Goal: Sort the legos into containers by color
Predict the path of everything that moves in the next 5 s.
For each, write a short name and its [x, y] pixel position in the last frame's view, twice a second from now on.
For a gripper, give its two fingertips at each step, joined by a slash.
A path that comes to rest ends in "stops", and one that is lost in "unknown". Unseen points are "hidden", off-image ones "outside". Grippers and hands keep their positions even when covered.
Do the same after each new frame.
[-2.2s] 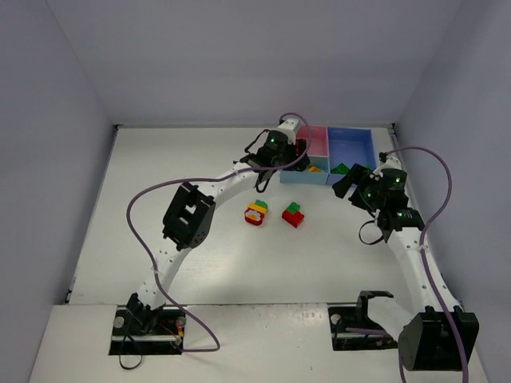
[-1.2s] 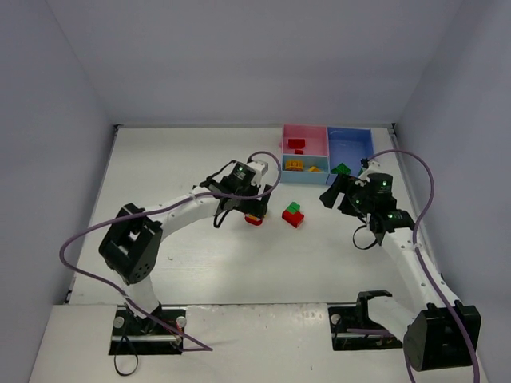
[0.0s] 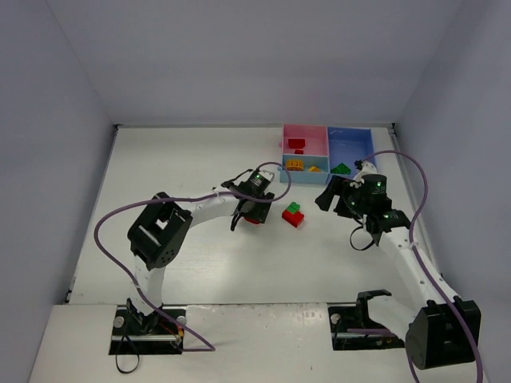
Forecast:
red rounded lego with flower print: [254, 217] hidden hidden hidden hidden hidden [249, 210] [249, 214] [251, 228] [253, 226] [253, 225]
long yellow lego: hidden [252, 205] [252, 201] [251, 200] [252, 203] [252, 203] [255, 201] [262, 199] [270, 204] [282, 203] [277, 201]
green lego: hidden [257, 202] [256, 197] [257, 197] [259, 202] [259, 202] [262, 201] [270, 199] [278, 203] [291, 203] [285, 200]
robot's left gripper: [250, 214]/[263, 218] [242, 208]/[254, 217] [244, 196]/[254, 209] [244, 198]/[254, 212] [245, 199]/[254, 213] [245, 200]/[254, 213] [247, 199]/[256, 213] [247, 201]/[256, 215] [245, 222]/[254, 233] [247, 215]/[260, 228] [240, 189]/[252, 203]
robot's right gripper: [316, 201]/[335, 206] [292, 194]/[307, 195] [259, 197]/[271, 195] [253, 201]/[264, 199] [252, 200]/[258, 198] [253, 199]/[257, 198] [257, 199]/[261, 198] [264, 195]/[268, 194] [274, 202]/[278, 201] [285, 199]/[290, 199] [282, 199]/[286, 198]

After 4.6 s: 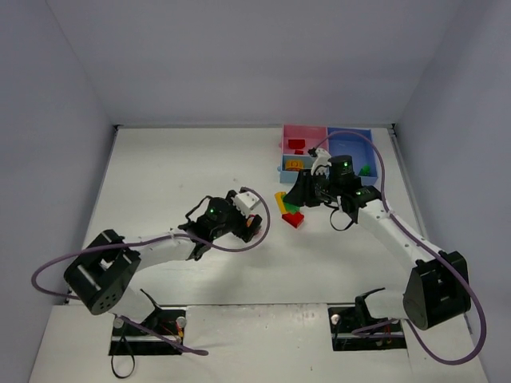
long yellow lego: [282, 203] [275, 201] [269, 201] [265, 204] [266, 205] [264, 206] [256, 205] [267, 189] [279, 178] hidden hidden
green lego: [291, 203] [284, 199] [277, 198] [272, 200] [276, 197] [297, 183] [341, 157] hidden hidden [360, 148] [360, 148]
robot's left gripper: [247, 210]/[261, 224] [243, 187]/[253, 201] [258, 189]/[260, 206] [266, 194]/[266, 206] [267, 200]/[267, 205] [264, 208]/[264, 213] [257, 204]/[258, 208] [256, 194]/[259, 198] [294, 161]/[298, 164] [307, 161]/[311, 162] [307, 158]/[316, 161]
robot's right gripper: [285, 199]/[290, 199] [281, 197]/[284, 195] [276, 200]/[277, 196] [270, 202]/[271, 198] [270, 202]/[271, 197] [288, 183]/[291, 179] [338, 146]/[344, 147] [345, 151]/[361, 156] [350, 152]/[367, 159] [349, 177]/[366, 185] [347, 180]/[364, 188]

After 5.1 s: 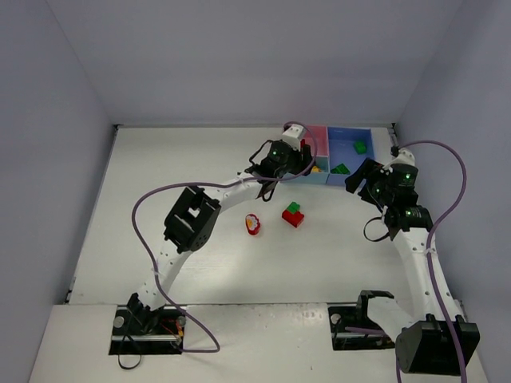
red rounded lego with flower print: [253, 224] [253, 224] [254, 223] [254, 221] [255, 213] [276, 184] [298, 158] [310, 143] stops
robot's left gripper: [306, 159]/[316, 162] [273, 154]/[293, 158] [185, 180]/[212, 177] [172, 198]/[199, 195] [177, 197]/[204, 195] [186, 202]/[212, 201] [209, 212]/[234, 216] [263, 196]/[285, 206] [285, 210]/[306, 222] [288, 210]/[307, 223] [272, 218]/[283, 228]
robot's right gripper: [347, 181]/[364, 188] [300, 194]/[318, 194] [254, 215]/[274, 209] [246, 223]/[263, 217] [248, 212]/[257, 209] [298, 123]/[307, 124] [296, 135]/[311, 137] [327, 133]/[346, 138] [336, 177]/[354, 184] [335, 184]/[353, 190] [329, 184]/[346, 190]

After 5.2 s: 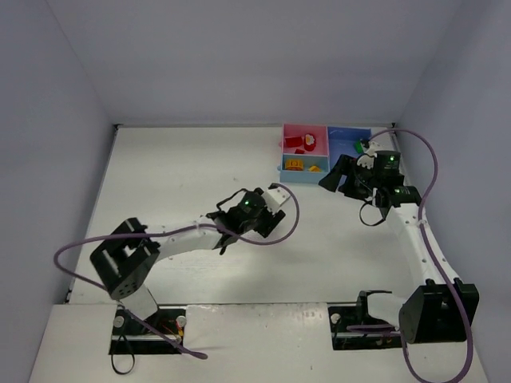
small green lego: hidden [268, 199] [268, 197] [268, 196] [280, 187] hidden [344, 168] hidden [344, 168] stops
small green lego: hidden [267, 203] [266, 202] [265, 203] [261, 208] [255, 210] [248, 212] [250, 211] [252, 207] stops
long red lego: hidden hidden [264, 210] [264, 211] [261, 216] [254, 219] [247, 221] [249, 220] [252, 216] stops
small red lego: hidden hidden [272, 210] [272, 212] [268, 217] [262, 220] [255, 222] [257, 221] [260, 216] stops
robot's left gripper: [266, 211]/[277, 222] [265, 202]/[273, 217] [267, 197]/[276, 212] [268, 198]/[276, 213] [266, 202]/[274, 217] [256, 211]/[265, 225] [250, 209]/[260, 223] [251, 211]/[261, 225] [256, 204]/[265, 219] [260, 202]/[269, 218] [260, 203]/[269, 218]
robot's right gripper: [319, 184]/[335, 189] [280, 188]/[292, 188] [268, 197]/[278, 195] [263, 201]/[271, 199] [269, 199]/[273, 198] [328, 157]/[334, 158] [338, 158]/[352, 163] [290, 161]/[308, 160] [259, 207]/[271, 201] [252, 207]/[262, 201] [251, 209]/[258, 205]

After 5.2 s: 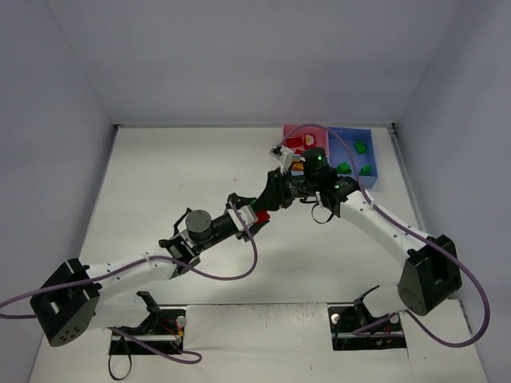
small green lego: [255, 205] [254, 205] [253, 206] [252, 206] [252, 205] hidden hidden [347, 147] hidden [347, 147] [347, 147]
long red lego: [255, 215] [255, 216] [253, 217] [253, 217] [253, 215] [250, 215] [245, 215] [242, 215] [247, 212] [249, 204] [250, 201]
small red lego: [263, 215] [263, 216] [261, 216] [261, 216] [261, 215] [259, 215] [254, 216] [251, 218] [255, 213] [258, 207] [259, 205]
robot's left gripper: [260, 202]/[269, 218] [257, 200]/[268, 219] [252, 198]/[266, 221] [250, 199]/[264, 221] [253, 204]/[262, 219] [251, 205]/[261, 220] [246, 208]/[256, 223] [243, 208]/[253, 222] [248, 204]/[258, 218] [252, 195]/[262, 209] [252, 194]/[262, 209]
robot's right gripper: [253, 208]/[256, 206] [252, 209]/[255, 207] [251, 209]/[254, 206] [251, 209]/[254, 206] [251, 208]/[254, 206] [261, 195]/[265, 193] [321, 145]/[327, 146] [337, 154]/[356, 159] [296, 154]/[313, 153] [257, 201]/[267, 195] [254, 206]/[263, 200]

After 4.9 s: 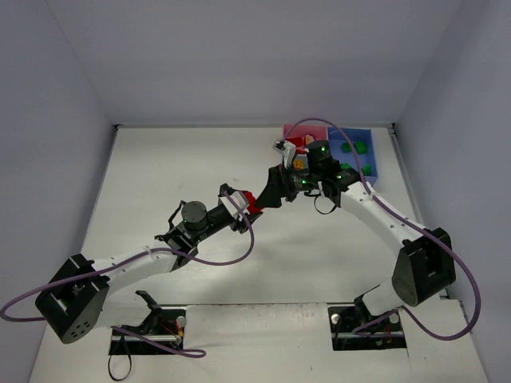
long red lego: [250, 202] [252, 201] [249, 207] [243, 209] [239, 206] [238, 210] [245, 204] [247, 201] hidden [301, 144] [296, 143]
small red lego: [259, 205] hidden hidden hidden [312, 147] [312, 149] hidden [312, 149] hidden [314, 150] [315, 150]
robot's left gripper: [252, 195]/[262, 209] [254, 194]/[264, 208] [253, 196]/[263, 209] [243, 203]/[254, 216] [237, 200]/[248, 213] [237, 202]/[248, 216] [245, 195]/[255, 209] [246, 194]/[256, 208] [223, 189]/[242, 202] [193, 211]/[219, 213] [187, 216]/[213, 217]
robot's right gripper: [254, 205]/[263, 198] [253, 207]/[257, 204] [259, 203]/[263, 200] [292, 140]/[298, 139] [298, 133]/[314, 134] [279, 147]/[296, 146] [240, 204]/[251, 195] [237, 207]/[241, 204] [270, 169]/[276, 167] [298, 128]/[306, 128] [297, 131]/[316, 132]

